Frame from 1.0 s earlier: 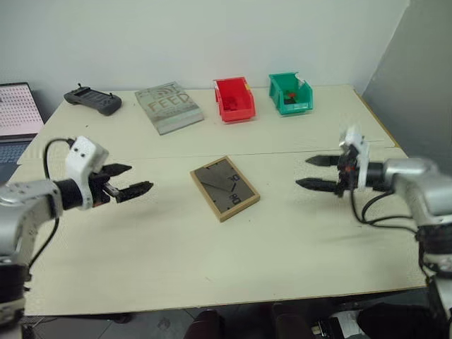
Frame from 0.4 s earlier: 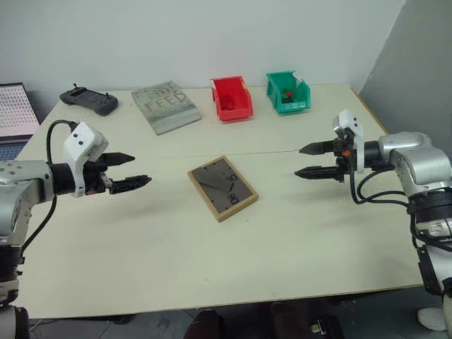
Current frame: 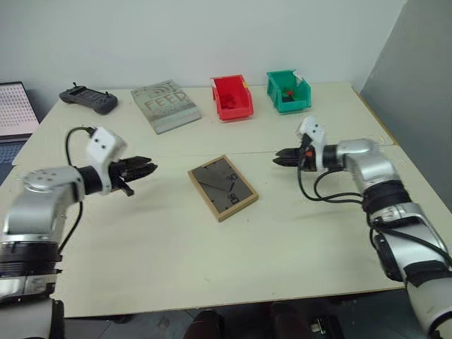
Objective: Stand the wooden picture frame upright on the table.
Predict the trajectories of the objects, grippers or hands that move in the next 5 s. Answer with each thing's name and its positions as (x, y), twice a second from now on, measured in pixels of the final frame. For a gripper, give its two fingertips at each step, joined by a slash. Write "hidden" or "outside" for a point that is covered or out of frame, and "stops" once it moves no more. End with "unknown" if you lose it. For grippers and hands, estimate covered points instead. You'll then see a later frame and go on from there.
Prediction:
wooden picture frame: (223, 189) (223, 189) (232, 207) (225, 239) (225, 239) (223, 238) (215, 232) (212, 220) (220, 159) (223, 147) (225, 148)
left gripper: (152, 160)/(157, 166) (192, 182)/(194, 184) (203, 205)/(205, 207) (190, 242)/(191, 244) (187, 256)/(188, 261) (204, 270)/(209, 272) (223, 260)/(228, 256) (214, 250)/(218, 246) (220, 198)/(223, 194) (223, 187)/(227, 183) (226, 187)/(230, 183)
right gripper: (275, 154)/(273, 160) (242, 170)/(241, 172) (252, 191)/(251, 193) (262, 206)/(261, 208) (267, 215)/(266, 217) (259, 227)/(258, 229) (246, 235)/(245, 237) (255, 219)/(253, 222) (242, 147)/(238, 157) (243, 133)/(238, 149) (248, 131)/(243, 152)

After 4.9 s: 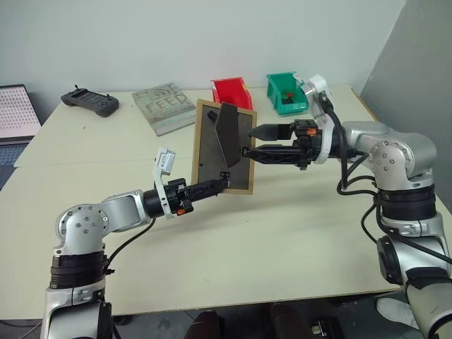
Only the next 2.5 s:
wooden picture frame: (225, 147) (229, 154) (231, 159) (232, 159) (226, 162) (222, 169)
left gripper: (225, 186)/(229, 182) (228, 191)/(233, 187) (230, 197)/(235, 191) (224, 197)/(232, 192) (204, 194)/(223, 200) (187, 195)/(216, 210)
right gripper: (248, 133)/(243, 153) (248, 122)/(246, 146) (246, 120)/(247, 141) (247, 134)/(249, 141) (236, 166)/(240, 166) (229, 197)/(234, 190)

